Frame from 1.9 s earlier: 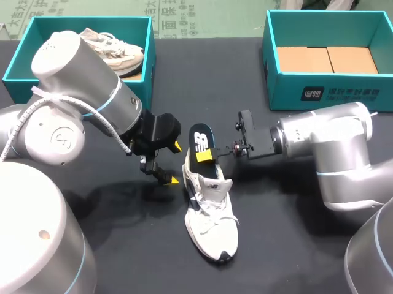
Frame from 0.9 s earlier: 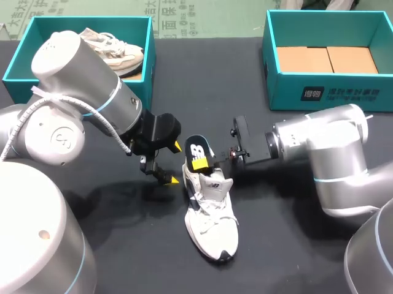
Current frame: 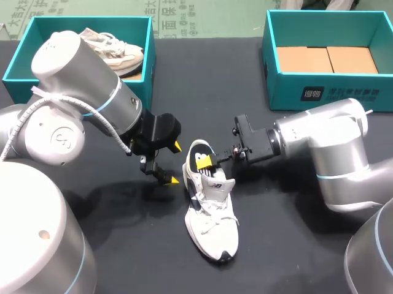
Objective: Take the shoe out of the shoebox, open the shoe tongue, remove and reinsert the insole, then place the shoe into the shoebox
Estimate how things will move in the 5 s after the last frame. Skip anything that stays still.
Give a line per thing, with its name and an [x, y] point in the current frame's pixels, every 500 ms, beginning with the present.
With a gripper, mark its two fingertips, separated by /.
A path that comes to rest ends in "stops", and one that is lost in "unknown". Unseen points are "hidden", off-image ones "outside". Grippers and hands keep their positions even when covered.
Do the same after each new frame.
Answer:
robot's left gripper: [178, 152]/[176, 180] [178, 152]/[176, 180] [178, 152]/[176, 180] [178, 152]/[176, 180] [178, 152]/[176, 180] [179, 153]/[176, 181] [176, 150]/[171, 178] [162, 146]/[151, 172] [141, 133]/[125, 157] [120, 118]/[102, 141] [110, 110]/[91, 133]
robot's right gripper: [197, 164]/[197, 164] [195, 167]/[196, 167] [193, 153]/[194, 154] [195, 165]/[196, 165] [190, 161]/[193, 161] [191, 153]/[195, 153] [197, 150]/[203, 149] [208, 142]/[215, 142] [214, 135]/[223, 136] [210, 128]/[222, 129] [204, 129]/[216, 130]

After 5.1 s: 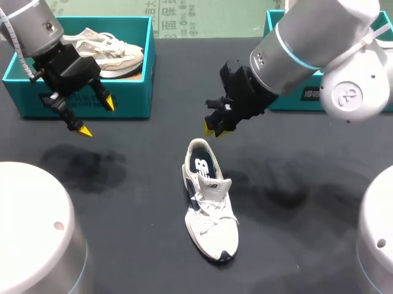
robot's right gripper: [205, 131]/[214, 132] [201, 136]/[202, 136] [191, 148]/[192, 148] [185, 150]/[186, 150] [196, 162]/[197, 162] [203, 166]/[204, 165] [203, 168]/[204, 167] [207, 178]/[208, 178] [203, 171]/[204, 170] [202, 172]/[203, 172] [205, 175]/[206, 175]

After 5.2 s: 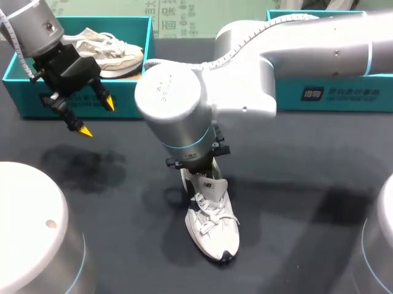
robot's right gripper: [204, 169]/[205, 168] [205, 168]/[206, 168] [198, 179]/[213, 176] [189, 187]/[223, 179] [187, 184]/[220, 174] [187, 188]/[220, 178] [193, 192]/[227, 183] [198, 197]/[235, 190] [195, 210]/[234, 204] [209, 216]/[225, 213] [204, 201]/[218, 198]

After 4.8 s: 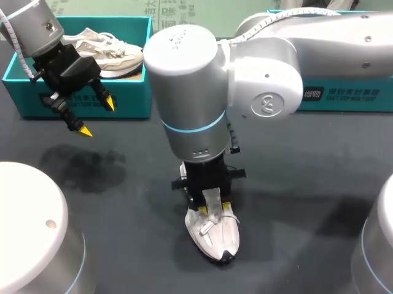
robot's right gripper: [206, 209]/[222, 206] [203, 193]/[215, 189] [208, 187]/[219, 184] [204, 179]/[213, 176] [205, 183]/[214, 180] [207, 191]/[216, 188] [205, 179]/[214, 174] [201, 163]/[211, 152] [195, 161]/[204, 131] [199, 156]/[200, 123] [197, 151]/[193, 122]

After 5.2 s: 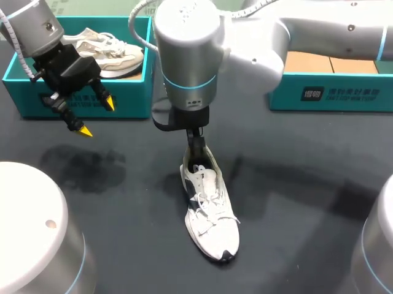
white sneaker: [211, 205] [211, 205] [212, 202] [214, 199] [216, 190] [230, 156] [236, 153] [250, 125] [272, 95] [319, 57] [346, 38]
black insole with white logo: [208, 196] [208, 196] [209, 194] [211, 191] [213, 184] [227, 150] [234, 146] hidden hidden hidden hidden
robot's right gripper: [197, 154]/[192, 125] [197, 159]/[191, 131] [198, 159]/[193, 137] [197, 152]/[196, 147] [199, 143]/[198, 138] [216, 107]/[215, 101] [222, 100]/[221, 94] [244, 60]/[243, 55] [254, 54]/[253, 48] [311, 11]/[310, 6] [329, 1]/outside

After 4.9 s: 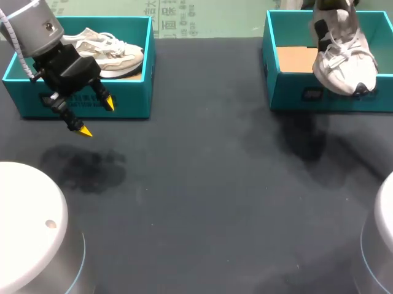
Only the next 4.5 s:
white sneaker: [343, 40] [357, 26] [365, 7] [369, 5] [365, 10] [355, 13] [352, 11] [352, 14] [349, 27] [345, 36]
robot's right gripper: [328, 0]/outside outside outside outside outside outside outside outside outside outside

